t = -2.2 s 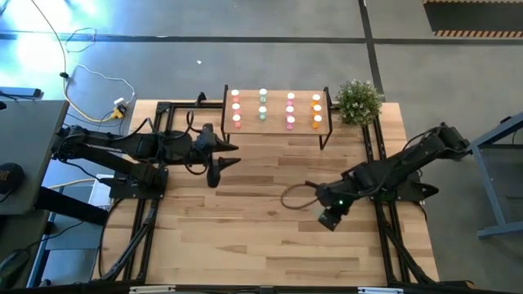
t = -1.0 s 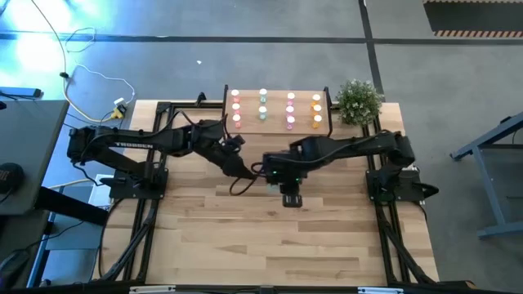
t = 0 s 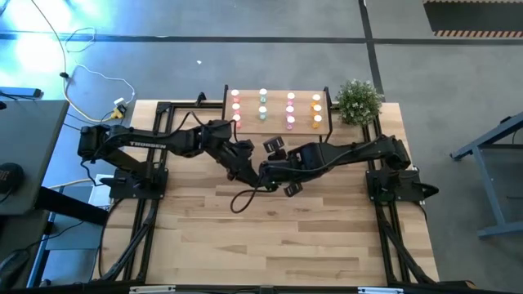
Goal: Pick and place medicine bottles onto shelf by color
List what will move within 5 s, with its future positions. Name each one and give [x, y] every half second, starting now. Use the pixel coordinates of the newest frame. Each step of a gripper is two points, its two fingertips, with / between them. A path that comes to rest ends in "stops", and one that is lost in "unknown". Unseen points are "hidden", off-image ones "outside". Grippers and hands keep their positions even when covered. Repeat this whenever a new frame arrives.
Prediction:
teal medicine bottle with white cap: hidden hidden hidden hidden hidden hidden hidden [266, 137] [249, 125] [256, 140] [259, 130]
robot's left gripper: [259, 186]/[262, 184] [259, 174]/[263, 171] [258, 179]/[262, 176] [258, 178]/[261, 175] [259, 177]/[260, 176] [259, 178]/[260, 176] [263, 167]/[264, 166] [268, 148]/[270, 150] [253, 128]/[258, 131] [257, 138]/[262, 140] [263, 131]/[268, 133]
robot's right gripper: [274, 166]/[271, 161] [271, 169]/[269, 164] [265, 166]/[263, 161] [265, 164]/[262, 159] [265, 164]/[262, 159] [263, 166]/[259, 158] [267, 167]/[264, 155] [279, 134]/[284, 121] [304, 97]/[312, 85] [325, 68]/[335, 57] [322, 70]/[333, 59]

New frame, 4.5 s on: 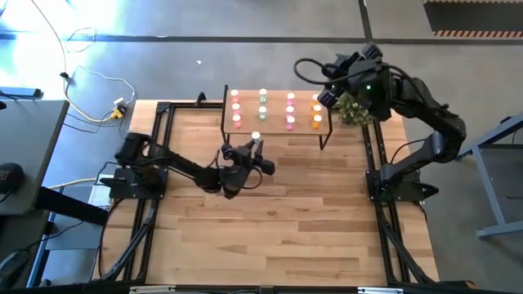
teal medicine bottle with white cap: [256, 140] [259, 130] [262, 124] stops
robot's left gripper: [257, 138]/[262, 140] [263, 131]/[268, 133] [261, 124]/[266, 126] [262, 122]/[267, 124] [261, 122]/[266, 124] [261, 123]/[267, 125] [260, 122]/[269, 125] [262, 118]/[270, 121] [261, 119]/[270, 121] [261, 116]/[270, 119] [261, 110]/[270, 112]

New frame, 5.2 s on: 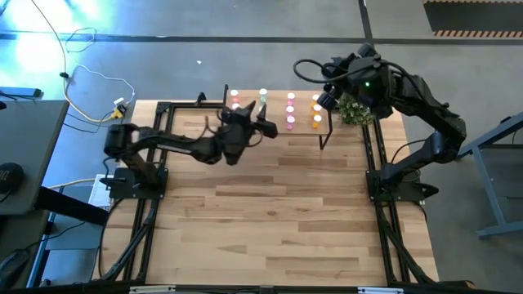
robot's left gripper: [257, 102]/[266, 105] [247, 97]/[254, 102] [233, 108]/[239, 114] [224, 101]/[230, 107] [217, 90]/[224, 95] stops
robot's right gripper: [322, 71]/[332, 60] [306, 82]/[311, 70] [275, 92]/[278, 81] [266, 106]/[266, 96] [262, 112]/[262, 102] [262, 114]/[261, 105] [263, 112]/[263, 102] [263, 109]/[264, 100] [268, 119]/[267, 110] [265, 125]/[264, 115] [264, 124]/[263, 114]

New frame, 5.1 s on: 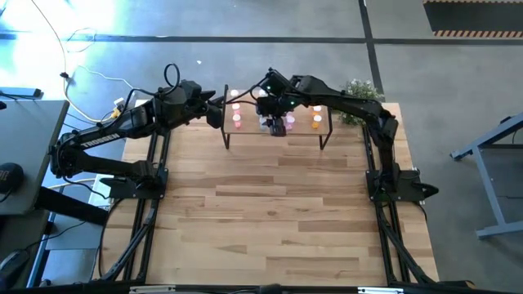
robot's left gripper: [216, 92]/[223, 97] [216, 92]/[223, 97] [216, 92]/[223, 97] [216, 93]/[224, 98] [220, 101]/[227, 107] [227, 137]/[229, 145] [211, 154]/[211, 162] [212, 165]/[212, 172] stops
robot's right gripper: [263, 124]/[262, 114] [263, 121]/[262, 111] [264, 124]/[263, 114] [264, 124]/[264, 114] [265, 114]/[266, 103] [276, 108]/[276, 97] [299, 101]/[301, 90] [324, 120]/[326, 111] [332, 149]/[332, 141] [329, 162]/[328, 154] [326, 162]/[326, 155]

